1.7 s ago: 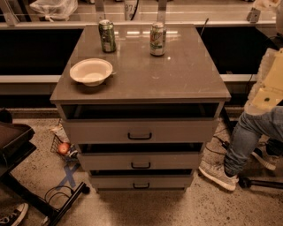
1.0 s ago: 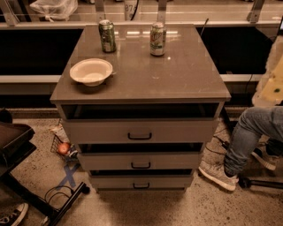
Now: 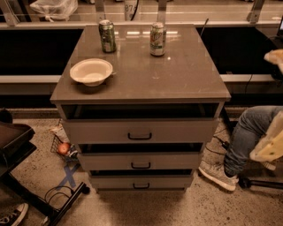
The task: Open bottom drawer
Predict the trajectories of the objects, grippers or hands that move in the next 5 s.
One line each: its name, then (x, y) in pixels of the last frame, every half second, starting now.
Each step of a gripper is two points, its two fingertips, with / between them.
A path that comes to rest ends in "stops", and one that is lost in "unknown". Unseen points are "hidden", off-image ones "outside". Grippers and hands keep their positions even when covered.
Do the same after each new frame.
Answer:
robot gripper with yellow fingers: (265, 57)/(251, 157) (256, 65)/(239, 155) (245, 79)/(228, 160) (232, 95)/(218, 168) (221, 113)/(206, 178) (211, 128)/(196, 187) (205, 135)/(192, 191) (202, 140)/(189, 194) (199, 147)/(186, 197) (196, 159)/(185, 203) (193, 167)/(184, 209)

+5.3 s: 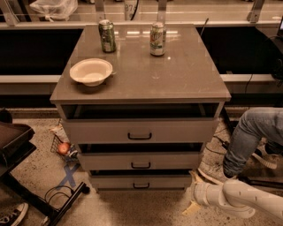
robot gripper with yellow fingers: (191, 171)/(182, 214) (181, 173)/(173, 212) (173, 173)/(166, 210) (172, 173)/(164, 206) (170, 172)/(162, 202) (168, 179)/(162, 198) (165, 196)/(164, 201) (164, 195)/(163, 200) (164, 194)/(163, 198) (164, 190)/(162, 202) (166, 178)/(161, 215)

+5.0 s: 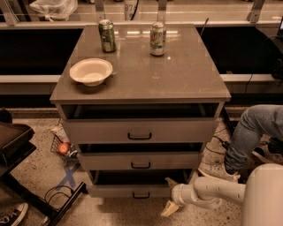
grey drawer with black handle: (141, 185) (141, 185) (141, 185) (141, 185) (141, 186) (141, 189) (141, 189) (141, 192) (141, 194) (141, 196) (141, 198)
robot gripper with yellow fingers: (166, 178)/(161, 215) (162, 176)/(158, 215) (160, 178)/(156, 210) (157, 181)/(155, 203) (155, 185)/(153, 196) (154, 191)/(154, 200) (155, 192)/(154, 200) (156, 197)/(155, 208) (156, 203)/(156, 212) (157, 207)/(157, 217) (157, 210)/(157, 220)

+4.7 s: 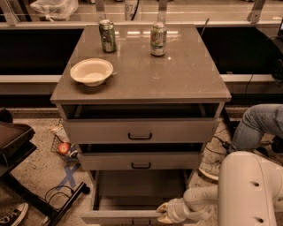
robot gripper with yellow fingers: (157, 210)/(157, 219) (157, 210)/(157, 220) (157, 210)/(158, 223) (161, 201)/(161, 224) (163, 195)/(162, 224) (160, 196)/(159, 222) (160, 194)/(160, 207) (163, 191)/(162, 196) (164, 189)/(163, 193) (165, 187)/(164, 191) (161, 186)/(161, 190)

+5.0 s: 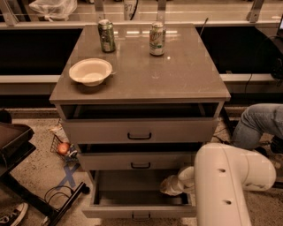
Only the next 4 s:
grey drawer with black handle: (141, 195) (141, 195) (141, 197) (141, 200) (141, 205) stops
robot gripper with yellow fingers: (161, 186)/(161, 190) (161, 190)/(160, 194) (161, 196)/(161, 200) (162, 204)/(162, 208) (162, 211)/(161, 216) (162, 211)/(161, 216) (162, 207)/(160, 218) (164, 199)/(161, 224) (166, 194)/(163, 224)

